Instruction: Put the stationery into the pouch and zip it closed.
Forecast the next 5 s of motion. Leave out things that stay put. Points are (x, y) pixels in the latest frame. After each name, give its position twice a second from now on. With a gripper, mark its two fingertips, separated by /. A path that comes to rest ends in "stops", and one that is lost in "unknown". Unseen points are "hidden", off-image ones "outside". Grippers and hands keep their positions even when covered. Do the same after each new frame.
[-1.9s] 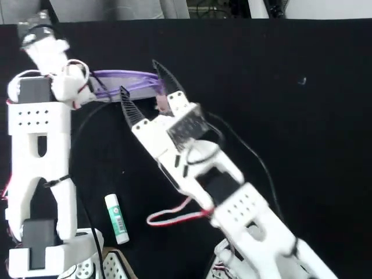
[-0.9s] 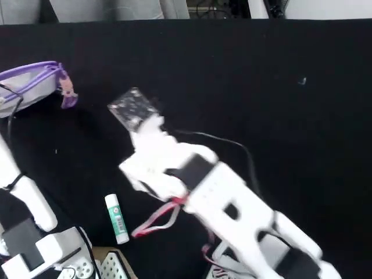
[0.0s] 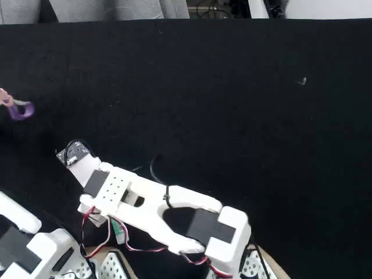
purple mesh zipper pouch: (10, 105) (8, 107) (22, 92) (55, 94) (88, 96) (120, 99) stops
green and white glue stick: (117, 219) (120, 212) (134, 166) (130, 136) (126, 107) (121, 77) (116, 72) (116, 73) (123, 95) stops
right gripper: (106, 210)/(129, 201) (112, 205)/(123, 200) (126, 158)/(137, 154) (122, 129)/(136, 122) (118, 101)/(135, 91) (114, 72)/(134, 59) (107, 72)/(126, 58) (105, 73)/(121, 58) (116, 79)/(149, 49) (155, 100)/(190, 73) (156, 109)/(177, 92)

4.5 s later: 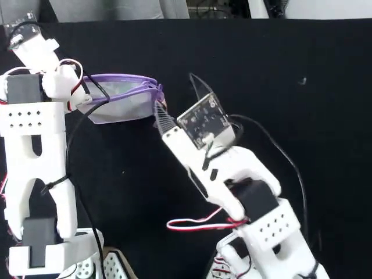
purple mesh zipper pouch: (120, 98) (120, 98) (120, 98) (121, 97) (124, 92) (128, 83) (127, 73) (167, 120) (183, 92) (173, 86) (171, 93)
green and white glue stick: (121, 95) (121, 95) (121, 95) (123, 97) (131, 97) (137, 91) (134, 85) (156, 118) (177, 99) (179, 105) (172, 113)
yellow highlighter: hidden hidden hidden hidden hidden (118, 100) (123, 92) (149, 133) (173, 108) (170, 107) (163, 107)
red-capped marker: hidden hidden hidden hidden hidden (110, 100) (116, 93) (151, 145) (167, 114) (160, 102) (159, 105)
white rectangular eraser: hidden hidden hidden hidden hidden hidden hidden (131, 110) (164, 100) (199, 124) (178, 135)
left gripper: (84, 88)/(88, 85) (84, 88)/(88, 85) (84, 88)/(88, 85) (85, 86)/(89, 82) (88, 76)/(93, 72) (88, 66)/(100, 54) (78, 63)/(106, 34) (74, 61)/(133, 41) (80, 74)/(131, 62) (89, 96)/(145, 85) (100, 79)/(152, 67)
right gripper: (155, 100)/(190, 73) (156, 109)/(177, 92) (153, 109)/(168, 98) (156, 103)/(168, 96) (177, 86)/(186, 83) (202, 72)/(210, 68) (217, 73)/(225, 71) (227, 79)/(235, 77) (244, 45)/(253, 43) (229, 36)/(238, 33) (217, 54)/(225, 50)

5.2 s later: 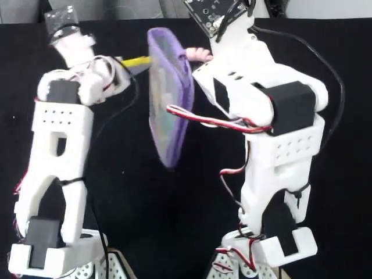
purple mesh zipper pouch: (170, 96) (177, 98) (179, 101) (153, 105) (138, 110) (133, 110) (138, 109) (144, 107) (151, 105) stops
green and white glue stick: (169, 116) (175, 118) (177, 120) hidden hidden hidden hidden hidden hidden hidden hidden
yellow highlighter: (161, 108) (166, 113) (166, 118) hidden hidden hidden hidden hidden hidden hidden hidden
white rectangular eraser: (169, 139) (179, 142) (184, 144) hidden hidden hidden hidden hidden hidden hidden hidden
left gripper: (105, 73)/(155, 59) (106, 79)/(163, 78) (113, 93)/(173, 105) (130, 127)/(185, 152) (103, 122)/(159, 135) (100, 118)/(149, 124) (109, 121)/(144, 126) (119, 126)/(140, 130) (129, 131)/(136, 134) stops
right gripper: (212, 61)/(220, 57) (220, 67)/(228, 63) (217, 73)/(226, 69) (175, 82)/(183, 77) (158, 86)/(166, 81) (157, 89)/(165, 83) (173, 76)/(181, 72) (193, 61)/(201, 56) (213, 45)/(221, 41) (232, 27)/(240, 25) (233, 27)/(241, 25)

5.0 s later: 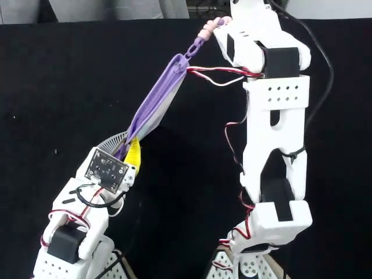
purple mesh zipper pouch: (154, 105) (156, 105) (156, 105) (167, 113) (171, 109) (174, 116) (177, 123) (178, 127) stops
green and white glue stick: hidden hidden hidden (154, 130) (157, 122) (163, 127) (168, 131) (171, 134) stops
yellow highlighter: hidden hidden hidden (155, 119) (159, 113) (161, 119) (164, 125) (165, 128) stops
left gripper: (130, 132)/(137, 136) (129, 131)/(136, 136) (128, 130)/(135, 134) (113, 131)/(162, 156) (69, 123)/(134, 139) (63, 124)/(129, 136) (56, 125)/(124, 132) (53, 126)/(120, 130) (56, 127)/(123, 132) (62, 129)/(103, 130) (68, 141)/(82, 139)
right gripper: (233, 27)/(241, 25) (244, 23)/(252, 22) (250, 22)/(258, 20) (247, 27)/(255, 25) (233, 55)/(240, 53) (232, 62)/(244, 60) (232, 70)/(249, 67) (238, 60)/(259, 57) (265, 20)/(286, 19) (313, 2)/(329, 1) (355, 18)/(362, 19)

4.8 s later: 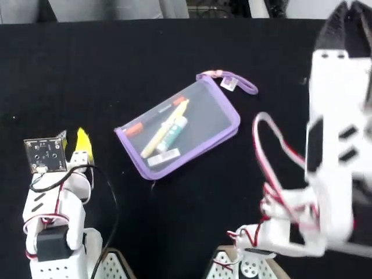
left gripper: (66, 130)/(80, 128) (71, 156)/(84, 155) (83, 171)/(95, 173) (90, 182)/(100, 185) (93, 188)/(102, 191) (94, 191)/(103, 194) stops
right gripper: (345, 1)/(356, 1) (371, 44)/(371, 47) (325, 101)/(335, 101) (297, 118)/(305, 119) (272, 134)/(280, 135) (255, 154)/(263, 154) (245, 175)/(253, 174) (244, 184)/(252, 183) stops

